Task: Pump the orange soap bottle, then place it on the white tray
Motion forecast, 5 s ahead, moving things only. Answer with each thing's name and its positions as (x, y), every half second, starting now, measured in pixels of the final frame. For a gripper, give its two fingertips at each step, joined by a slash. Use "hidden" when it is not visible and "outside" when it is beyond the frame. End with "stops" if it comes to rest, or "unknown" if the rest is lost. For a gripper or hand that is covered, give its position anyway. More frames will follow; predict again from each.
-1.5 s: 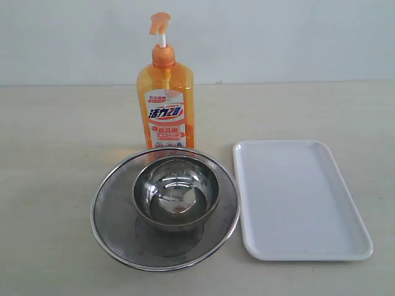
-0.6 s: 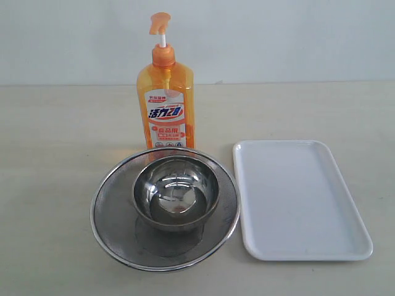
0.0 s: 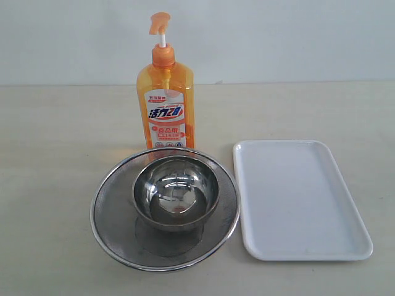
orange soap pump bottle: (166, 100) (166, 100) (166, 100) (166, 100) (166, 100) (166, 100) (166, 100) (166, 100) (166, 100) (168, 99) (164, 91)
robot's left gripper: outside outside (28, 88)/(31, 88) (69, 85)/(72, 86) (94, 90)/(96, 91) (100, 60)/(126, 85) (121, 71)/(147, 97) (149, 73)/(173, 101) (166, 73)/(189, 101) (168, 71)/(188, 93) (156, 69)/(177, 84)

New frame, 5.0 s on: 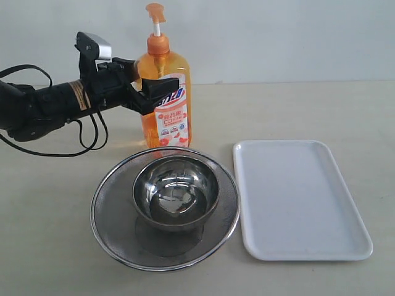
orange soap pump bottle: (164, 91) (162, 90) (160, 89) (159, 89) (159, 89) (156, 85) (125, 83) (100, 108) (75, 133) (61, 152) (67, 162)
robot's left gripper: (156, 69)/(177, 84) (153, 67)/(174, 83) (152, 69)/(174, 82) (148, 74)/(177, 87) (147, 72)/(177, 84) (156, 68)/(177, 77) (126, 60)/(152, 71) (40, 58)/(79, 77) (51, 108)/(89, 136) (61, 117)/(96, 149) (71, 129)/(103, 162)

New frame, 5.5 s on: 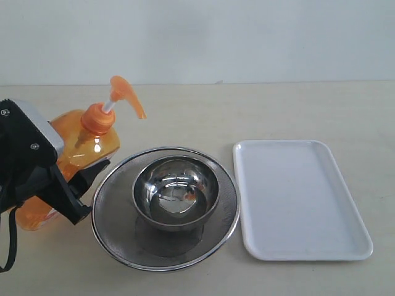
orange soap pump bottle: (67, 161) (67, 159) (69, 160) (70, 162) (71, 161) (74, 161) (76, 162) (75, 163) (69, 168) (66, 171) (71, 171)
robot's left gripper: (72, 127)/(103, 161) (72, 126)/(104, 159) (74, 126)/(106, 160) (76, 128)/(107, 161) (77, 128)/(108, 162) (82, 129)/(111, 165) (84, 129)/(112, 167) (84, 130)/(112, 167) (82, 137)/(110, 174) (80, 139)/(108, 176) (83, 137)/(111, 174)
robot's right gripper: outside (365, 90)/(366, 90) (216, 87)/(217, 87) (137, 107)/(138, 107) (145, 126)/(145, 126) (124, 70)/(124, 69) (133, 82)/(133, 82) (126, 90)/(126, 90) (118, 108)/(118, 108) (117, 117)/(117, 117) (120, 102)/(120, 102)

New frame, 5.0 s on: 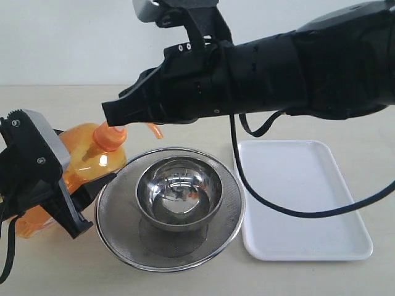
orange soap pump bottle: (71, 171) (76, 167) (76, 167) (67, 173) (64, 171) (62, 166) (60, 160) (51, 150) (38, 117) (73, 65) (186, 48)
robot's left gripper: (83, 137)/(111, 174) (88, 134)/(115, 172) (87, 134)/(115, 171) (83, 141)/(109, 178) (81, 139)/(109, 175) (76, 127)/(109, 158) (73, 125)/(109, 153) (49, 110)/(91, 126) outside/(45, 87) outside/(83, 5) outside
robot's right gripper: (120, 102)/(120, 102) (125, 55)/(126, 55) (129, 92)/(129, 92) (133, 119)/(133, 119) (142, 109)/(142, 109) (246, 40)/(246, 40) (371, 112)/(371, 112) outside (392, 153)/(392, 153) outside outside

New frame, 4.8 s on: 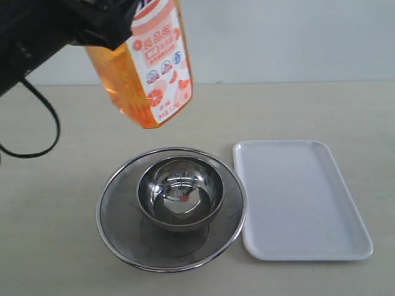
orange soap pump bottle: (134, 36) (264, 67) (298, 120) (299, 126) (300, 132) (304, 140) (304, 143) stops
robot's left gripper: outside (258, 16)/(306, 33) (292, 80)/(336, 98) (294, 96)/(335, 115) (295, 95)/(337, 114) (301, 85)/(353, 109) (300, 84)/(352, 106) (294, 87)/(352, 113) (292, 79)/(357, 107) (276, 78)/(343, 108) (265, 93)/(332, 137)

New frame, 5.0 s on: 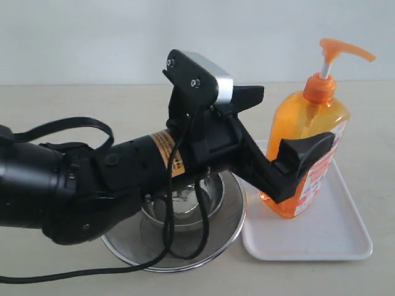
robot's left gripper: (265, 93)/(332, 137) (220, 125)/(260, 163) (204, 124)/(206, 126) (171, 116)/(174, 118) (124, 112)/(127, 114) (117, 104)/(120, 106) outside outside outside stops
robot's right gripper: outside outside outside (377, 129)/(377, 129) (377, 129)/(377, 129) (377, 129)/(377, 129) (378, 129)/(378, 129) stops

